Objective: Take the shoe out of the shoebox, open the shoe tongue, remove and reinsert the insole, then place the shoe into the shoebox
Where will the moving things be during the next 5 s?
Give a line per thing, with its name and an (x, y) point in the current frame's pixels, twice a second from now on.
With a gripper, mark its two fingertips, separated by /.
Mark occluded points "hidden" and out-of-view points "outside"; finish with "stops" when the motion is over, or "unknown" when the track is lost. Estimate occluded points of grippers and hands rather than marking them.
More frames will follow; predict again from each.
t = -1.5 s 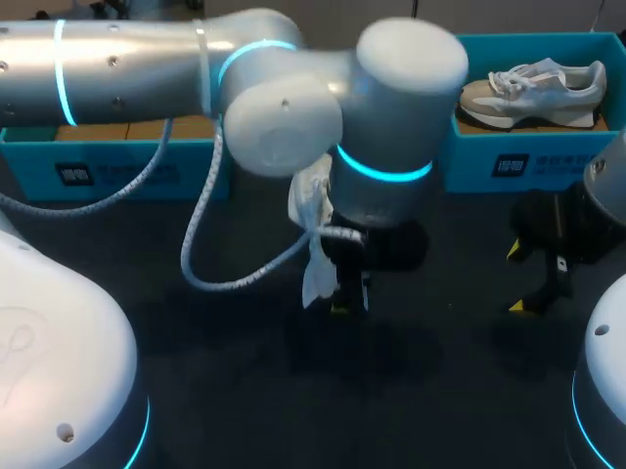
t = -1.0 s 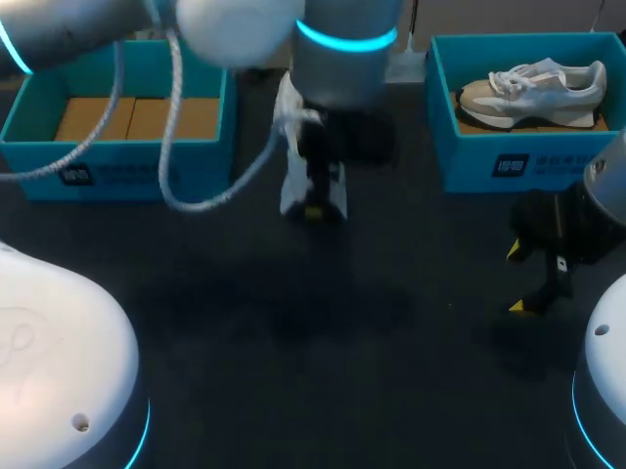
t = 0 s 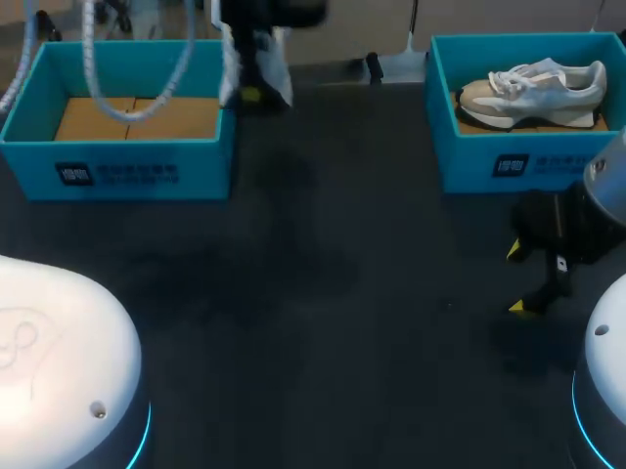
white sneaker with dark N logo: (252, 43) (194, 33) (136, 22) (87, 15) (74, 22) (78, 26) (79, 21) (85, 30) (92, 45) (103, 63) (111, 79)
robot's left gripper: (249, 86)/(249, 96) (165, 56)/(164, 65) (142, 47)/(140, 56) (68, 27)/(66, 35) (43, 44)/(37, 51) (42, 47)/(35, 53) (15, 34)/(3, 37) (11, 35)/outside (10, 43)/outside (25, 71)/(14, 71) (32, 74)/(21, 74)

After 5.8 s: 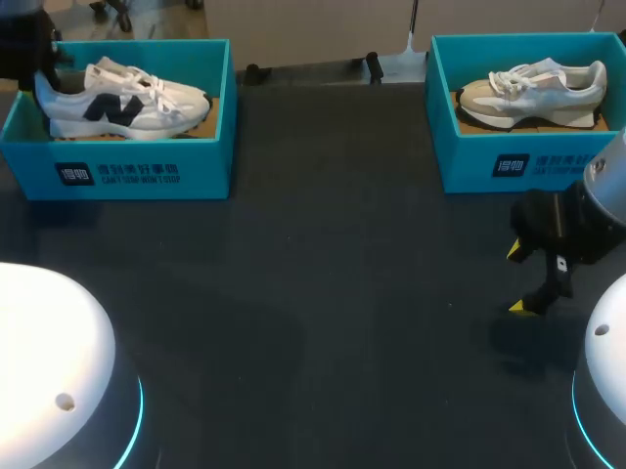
white sneaker with dark N logo: (122, 104) (124, 111) (123, 121) (122, 131) (126, 136) (129, 141) stops
robot's left gripper: (49, 102)/(38, 101) (42, 106)/(32, 105) (52, 123)/(41, 122) (48, 137)/(38, 135) (55, 145)/(44, 144) (63, 149)/(53, 148) (65, 158)/(56, 156) (75, 158)/(47, 154) (83, 142)/(38, 137) (67, 107)/(17, 104) (30, 90)/outside

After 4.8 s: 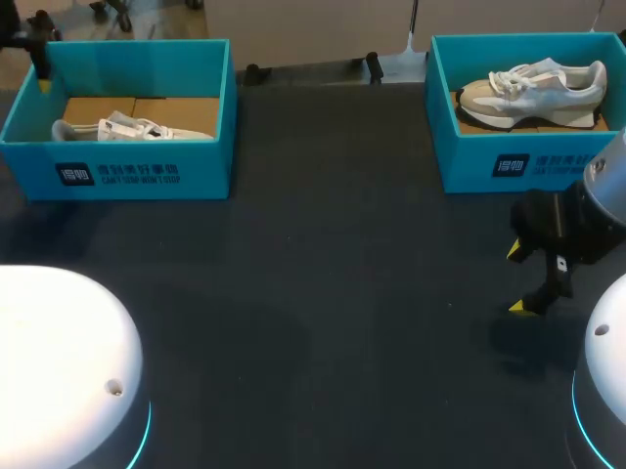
robot's left gripper: (42, 91)/outside (22, 97)/outside stops
robot's right gripper: (516, 311)/(514, 264) (516, 311)/(514, 264) (523, 233)/(540, 195) (516, 187)/(550, 159) (542, 112)/(588, 91) (539, 95)/(586, 75) (560, 68)/(610, 57) (558, 68)/(606, 56) (569, 74)/(614, 63) (580, 78)/(613, 70) (585, 87)/(614, 81)

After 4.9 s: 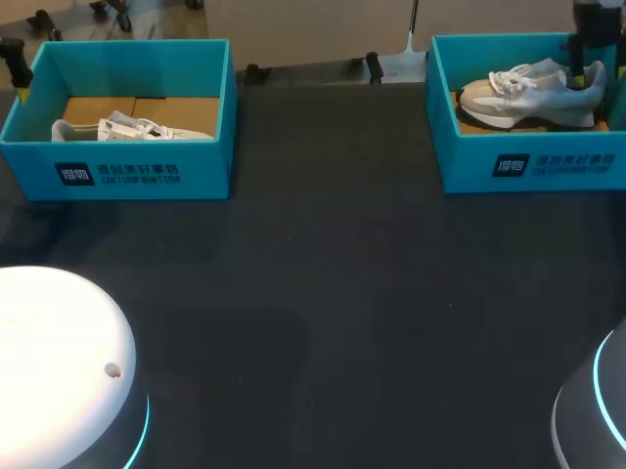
white and beige sneaker: (533, 96) (533, 96) (526, 98) (526, 98) (526, 98) (525, 98) (523, 95) (534, 70) (541, 42) (542, 27) (543, 10)
robot's right gripper: (585, 85)/(616, 78) (589, 90)/(606, 86) (589, 90)/(604, 88) (570, 101)/(612, 95) (567, 106)/(606, 103) (568, 106)/(597, 104) (582, 100)/(590, 100) (606, 64)/(615, 64) (616, 36)/(624, 35) outside outside

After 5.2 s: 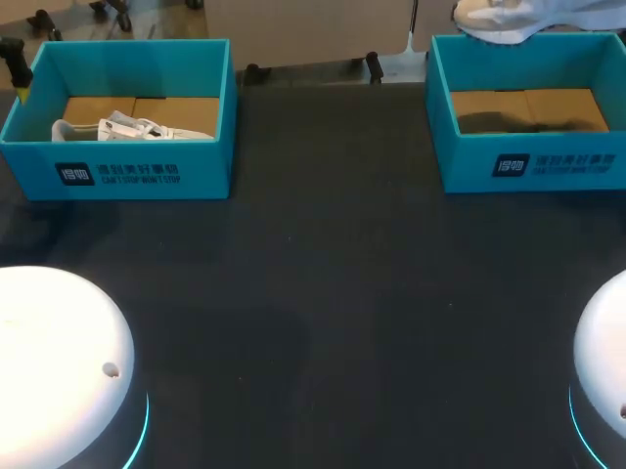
white and beige sneaker: (544, 3) (534, 14) (524, 37) (479, 77) (416, 123) (375, 176) (335, 229) (314, 264) (297, 302) (289, 334) (290, 338)
robot's right gripper: outside outside outside (601, 48)/(614, 47) (521, 117)/(533, 118) (512, 124)/(524, 124) (437, 211)/(448, 211) (432, 224)/(444, 223) (391, 292)/(402, 292) (383, 316)/(393, 316) (378, 324)/(387, 324)

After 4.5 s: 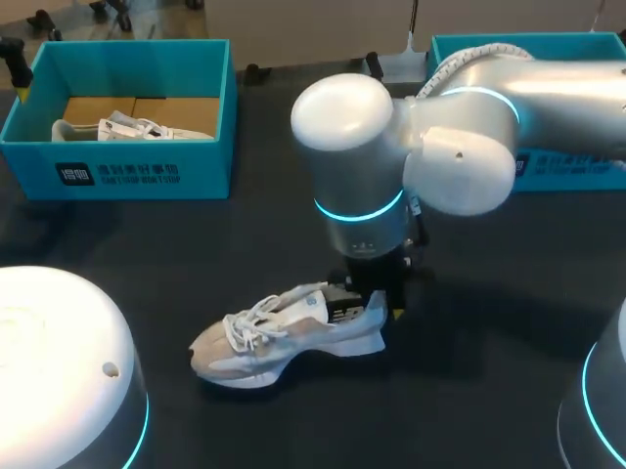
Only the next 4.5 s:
robot's right gripper: (383, 316)/(393, 316) (378, 324)/(387, 324) (366, 327)/(396, 326) (342, 303)/(399, 302) (351, 288)/(407, 279) (382, 278)/(433, 264) (417, 284)/(455, 260) (450, 296)/(456, 268) (470, 300)/(464, 271) (469, 320)/(462, 282)

